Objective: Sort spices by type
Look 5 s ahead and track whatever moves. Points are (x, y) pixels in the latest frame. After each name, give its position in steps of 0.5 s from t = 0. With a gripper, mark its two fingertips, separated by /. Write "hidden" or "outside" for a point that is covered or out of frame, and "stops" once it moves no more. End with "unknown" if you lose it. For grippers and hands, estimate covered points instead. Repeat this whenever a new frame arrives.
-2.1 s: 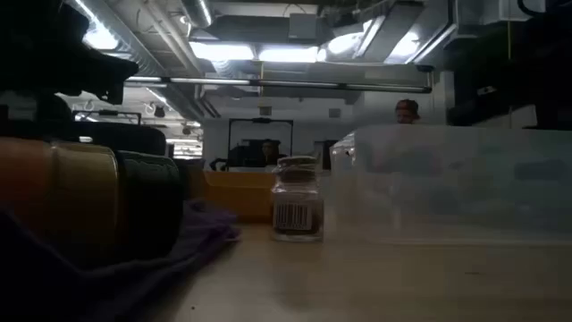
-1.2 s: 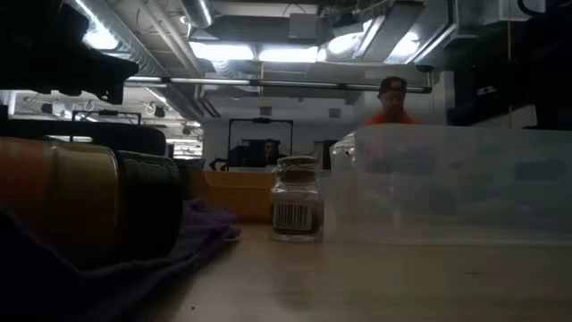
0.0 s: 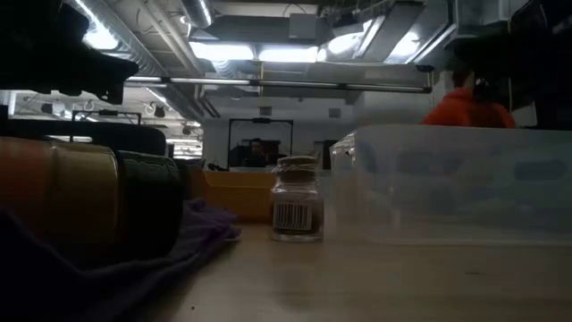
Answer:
robot's right gripper: (456, 47)/(452, 51) (447, 47)/(439, 64) (442, 35)/(437, 60) (417, 52)/(423, 71) (401, 80)/(414, 94) (384, 121)/(399, 131) (386, 129)/(401, 135) (403, 132)/(416, 137) (404, 152)/(417, 152) (404, 152)/(416, 152) (399, 144)/(412, 145)

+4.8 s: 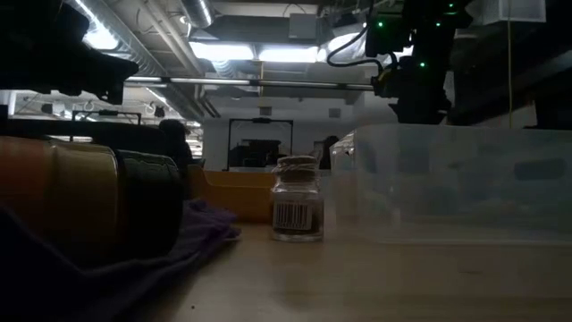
yellow-lidded spice jar: hidden hidden hidden hidden hidden hidden (356, 125) (341, 144) (326, 162) (316, 174) (316, 174)
robot's left gripper: (135, 71)/(135, 71) (135, 71)/(135, 71) (135, 71)/(135, 71) (135, 71)/(135, 71) (135, 71)/(135, 71) (135, 71)/(135, 71) (135, 71)/(135, 71) (135, 71)/(135, 71) (135, 71)/(135, 71) (135, 71)/(135, 71) (136, 54)/(136, 54)
robot's right gripper: (405, 151)/(417, 151) (407, 140)/(422, 142) (412, 141)/(427, 142) (409, 145)/(424, 146) (405, 160)/(420, 162) (392, 153)/(405, 156) (340, 89)/(353, 99) (316, 125)/(328, 132) (314, 158)/(327, 162) (308, 157)/(325, 162) (302, 139)/(319, 146)

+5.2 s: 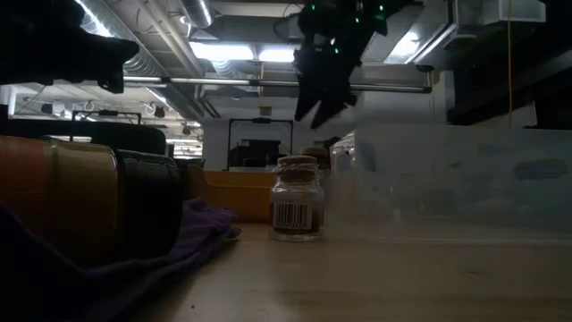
robot's left gripper: (136, 50)/(136, 50) (153, 51)/(152, 46) (163, 71)/(167, 58) (213, 70)/(220, 61) (246, 109)/(255, 104) (253, 144)/(259, 141) (252, 143)/(258, 142) (250, 145)/(258, 143) (244, 154)/(253, 153) (252, 163)/(262, 163) (256, 171)/(265, 172)
robot's right gripper: (296, 118)/(312, 126) (312, 80)/(325, 86) (337, 66)/(350, 72) (354, 89)/(366, 96) (353, 91)/(365, 100) stops

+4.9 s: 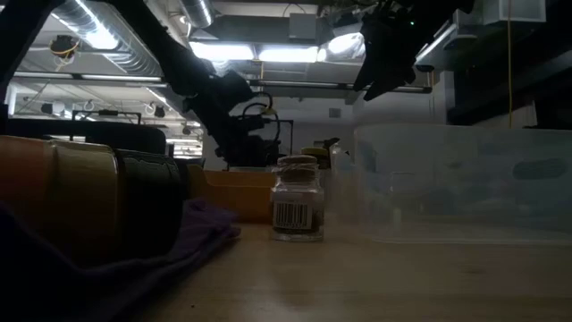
red-orange spice bottle: hidden hidden (242, 151) (198, 117) (166, 125) hidden hidden hidden hidden hidden hidden
robot's left gripper: (254, 173)/(262, 175) (260, 168)/(266, 169) (246, 131)/(252, 130) (196, 100)/(203, 95) (171, 125)/(181, 123) (166, 153)/(177, 153) (160, 158)/(173, 159) (161, 159)/(173, 159) (161, 159)/(173, 159) (159, 162)/(173, 163) (171, 152)/(183, 153)

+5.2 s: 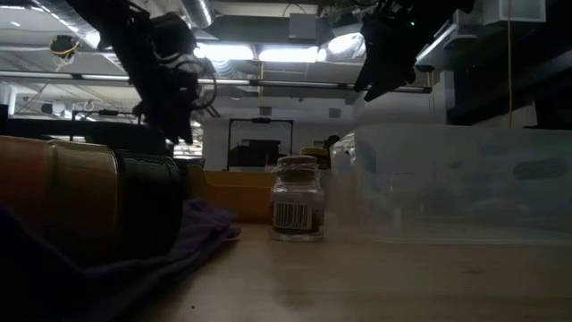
dark purple spice jar: hidden hidden hidden hidden hidden hidden hidden hidden (221, 122) (157, 112) hidden
robot's left gripper: (180, 141)/(192, 141) (243, 104)/(255, 96) (264, 141)/(276, 136) (277, 148)/(288, 144) (275, 148)/(286, 145) (273, 160)/(284, 158) (285, 166)/(297, 166) (283, 159)/(291, 159) (234, 97)/(242, 94) (151, 105)/(164, 103) (136, 142)/(152, 142)
robot's right gripper: (354, 92)/(366, 101) (354, 92)/(366, 101) (354, 92)/(366, 101) (354, 92)/(366, 101) (354, 92)/(365, 101) (354, 92)/(365, 101) (354, 92)/(366, 101) (355, 92)/(365, 101) (355, 92)/(365, 101) (353, 95)/(363, 104) (348, 109)/(359, 116)

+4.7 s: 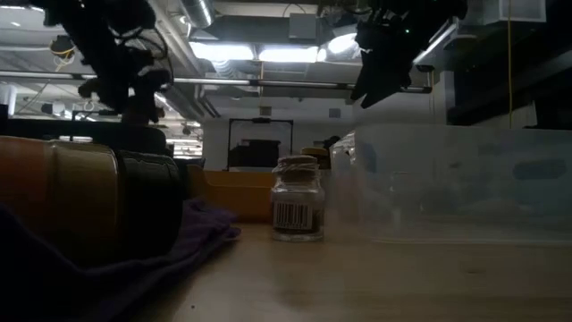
robot's left gripper: (141, 122)/(156, 122) (138, 149)/(154, 148) (131, 161)/(149, 161) (139, 153)/(157, 153) (155, 123)/(172, 122) (168, 123)/(183, 118) stops
robot's right gripper: (352, 101)/(362, 109) (348, 109)/(359, 116) (348, 110)/(359, 116) (348, 109)/(359, 116) (348, 111)/(360, 116) (337, 102)/(355, 108) (332, 139)/(351, 146) (327, 166)/(347, 172) (328, 175)/(349, 179) (334, 179)/(346, 181) (333, 168)/(342, 170)

